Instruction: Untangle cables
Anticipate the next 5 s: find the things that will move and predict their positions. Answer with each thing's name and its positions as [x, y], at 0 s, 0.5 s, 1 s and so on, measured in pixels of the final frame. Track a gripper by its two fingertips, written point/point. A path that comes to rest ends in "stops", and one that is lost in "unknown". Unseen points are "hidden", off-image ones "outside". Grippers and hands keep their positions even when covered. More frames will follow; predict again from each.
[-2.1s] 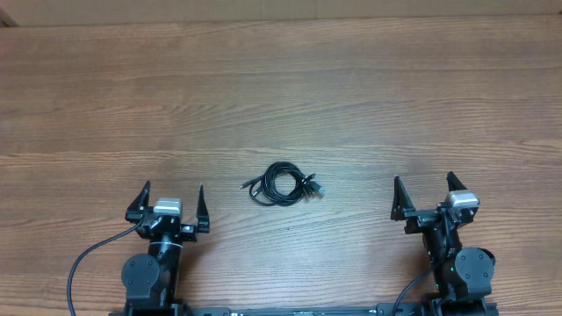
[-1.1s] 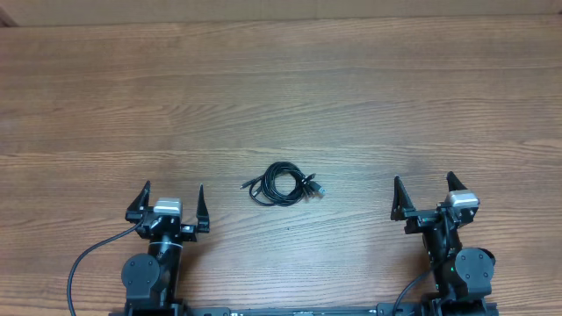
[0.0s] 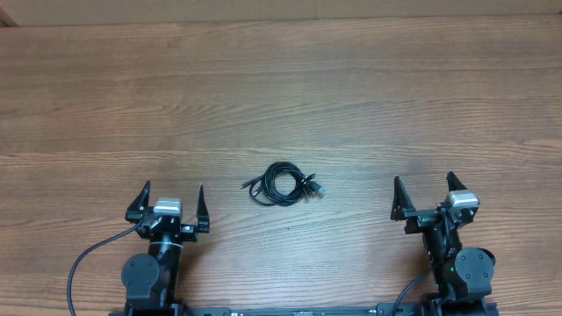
robot's left gripper: [152, 184]/[200, 187] [152, 184]/[200, 187] [152, 184]/[200, 187] [152, 184]/[200, 187] [160, 188]/[204, 188] [161, 188]/[206, 187] [173, 166]/[216, 167] [194, 148]/[211, 148] [215, 123]/[257, 134] [259, 150]/[260, 150] [258, 154]/[259, 154]
robot's right gripper: [399, 178]/[446, 173] [399, 178]/[446, 173] [396, 178]/[443, 173] [399, 183]/[444, 181] [394, 173]/[437, 176] [388, 164]/[431, 169] [383, 159]/[424, 162] stops

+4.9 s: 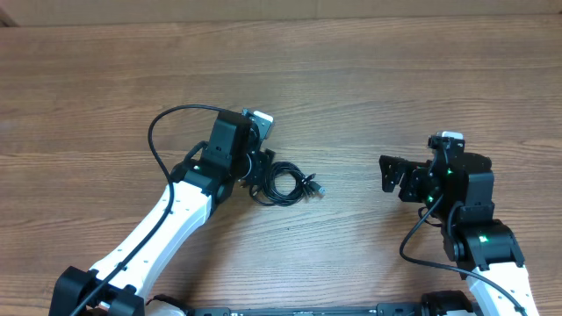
bundle of black cables: [283, 184] [283, 184] [283, 184] [283, 184] [283, 184] [284, 185] [281, 191] [297, 155] [303, 166] [304, 171] [305, 172]
robot's left gripper: [250, 148]/[270, 156] [248, 177]/[248, 177] [237, 139]/[275, 154] [255, 156]/[281, 168] [269, 171]/[281, 177] [267, 173]/[281, 180] [273, 178]/[273, 178] [312, 122]/[312, 122] [266, 130]/[304, 146] [272, 136]/[300, 146] [286, 162]/[304, 168]
robot's right gripper: [383, 159]/[424, 162] [383, 160]/[424, 164] [383, 160]/[424, 164] [383, 161]/[424, 165] [390, 163]/[416, 165] [385, 164]/[421, 168] [382, 164]/[423, 168] [379, 148]/[419, 150] [371, 159]/[408, 163] stops

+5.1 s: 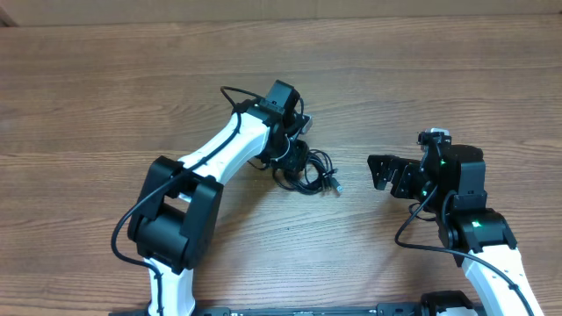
bundle of black cables: [306, 172] [307, 175] [315, 160] [338, 150] [353, 154] [361, 158] [363, 155] [338, 160] [339, 163] [328, 153] [313, 144]
robot's left gripper: [288, 163]/[302, 168] [287, 165]/[302, 171] [299, 161]/[299, 162] [337, 134]/[337, 134] [346, 139]/[346, 139] [350, 146]/[350, 146] [338, 147]/[338, 147] [297, 137]/[330, 152] [322, 134]/[344, 151] [335, 142]/[335, 142] [287, 125]/[287, 125]
robot's right gripper: [371, 159]/[407, 163] [371, 159]/[407, 163] [371, 159]/[407, 163] [368, 143]/[398, 142] [367, 153]/[380, 152] [390, 166]/[390, 166] [394, 163]/[394, 163] [355, 160]/[355, 160] [351, 163]/[351, 163] [346, 165]/[346, 165] [387, 177]/[396, 180]

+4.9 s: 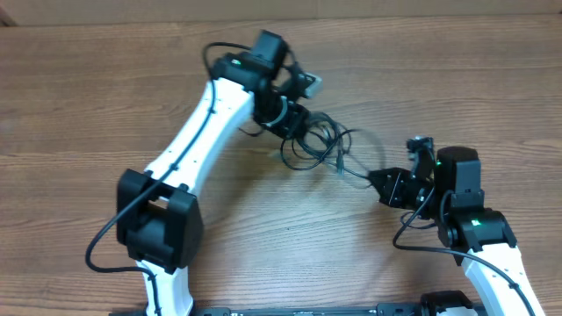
bundle of black cables: [320, 144] [286, 142] [318, 158] [320, 154] [321, 150] [319, 147] [312, 145] [308, 144] [314, 148] [321, 151] [314, 151]
robot's left gripper: [299, 131]/[299, 132] [291, 116]/[293, 117] [269, 104]/[302, 125] [283, 110]/[318, 116] [329, 147]/[354, 134] [335, 88]/[335, 87] [322, 75]/[322, 75] [323, 111]/[323, 111] [341, 129]/[341, 129] [282, 117]/[282, 117] [223, 78]/[223, 78]
robot's right gripper: [377, 177]/[378, 177] [379, 154]/[400, 158] [376, 166]/[400, 170] [387, 175]/[417, 182] [387, 175]/[418, 182] [388, 174]/[418, 181] [379, 159]/[408, 164] [345, 150]/[360, 138] [350, 149]/[350, 148] [409, 183]/[409, 183] [423, 179]/[423, 179]

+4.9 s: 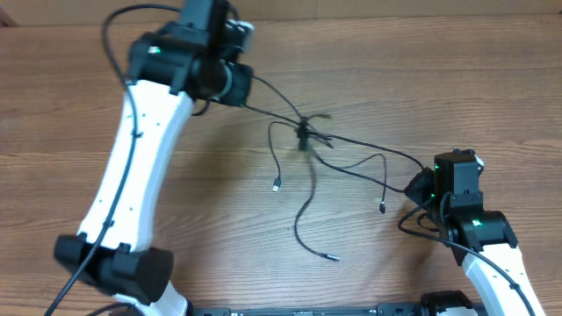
bundle of black cables: [317, 151] [302, 149] [297, 166] [297, 166] [297, 166] [297, 166] [299, 166] [300, 165] [299, 162] [300, 158] [322, 156]
robot's left gripper: [235, 87]/[235, 87] [229, 70]/[230, 70] [249, 85]/[260, 89] [252, 89]/[280, 97] [283, 125]/[304, 123] [281, 153]/[300, 151] [289, 143]/[299, 143] [291, 145]/[293, 145] [295, 126]/[295, 126] [305, 96]/[305, 97] [353, 107]/[353, 107]
robot's right gripper: [423, 181]/[423, 181] [419, 173]/[419, 173] [402, 161]/[415, 171] [399, 160]/[417, 172] [399, 162]/[417, 175] [399, 162]/[417, 175] [399, 163]/[417, 176] [399, 163]/[416, 176] [399, 163]/[417, 175] [381, 154]/[400, 161] [355, 140]/[371, 135]

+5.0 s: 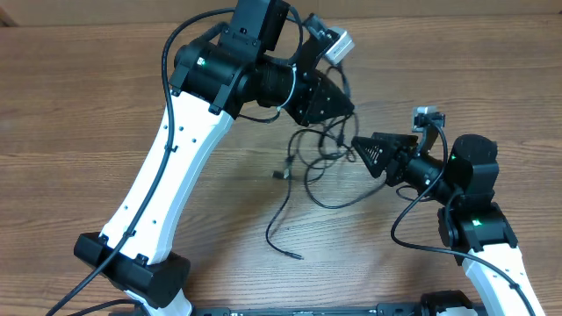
bundle of black cables: [322, 156] [348, 167] [341, 167] [332, 172] [322, 180] [323, 178] [319, 172] [305, 155] [302, 147] [293, 149] [290, 151]
robot's left gripper: [353, 107]/[353, 107] [344, 107]/[344, 107] [258, 85]/[261, 85] [273, 91]/[296, 101] [304, 114]/[326, 128] [316, 134]/[317, 134] [309, 110]/[309, 110] [298, 87]/[298, 87] [296, 71]/[297, 72] [275, 69]/[276, 69] [280, 71]/[280, 71]
robot's right gripper: [355, 140]/[371, 135] [363, 157]/[363, 157] [372, 158]/[372, 158] [338, 151]/[338, 151] [337, 154]/[337, 154] [337, 153]/[337, 153] [345, 162]/[347, 163] [361, 164]/[371, 169] [375, 146]/[389, 148] [331, 132]/[346, 126] [301, 116]/[315, 105]

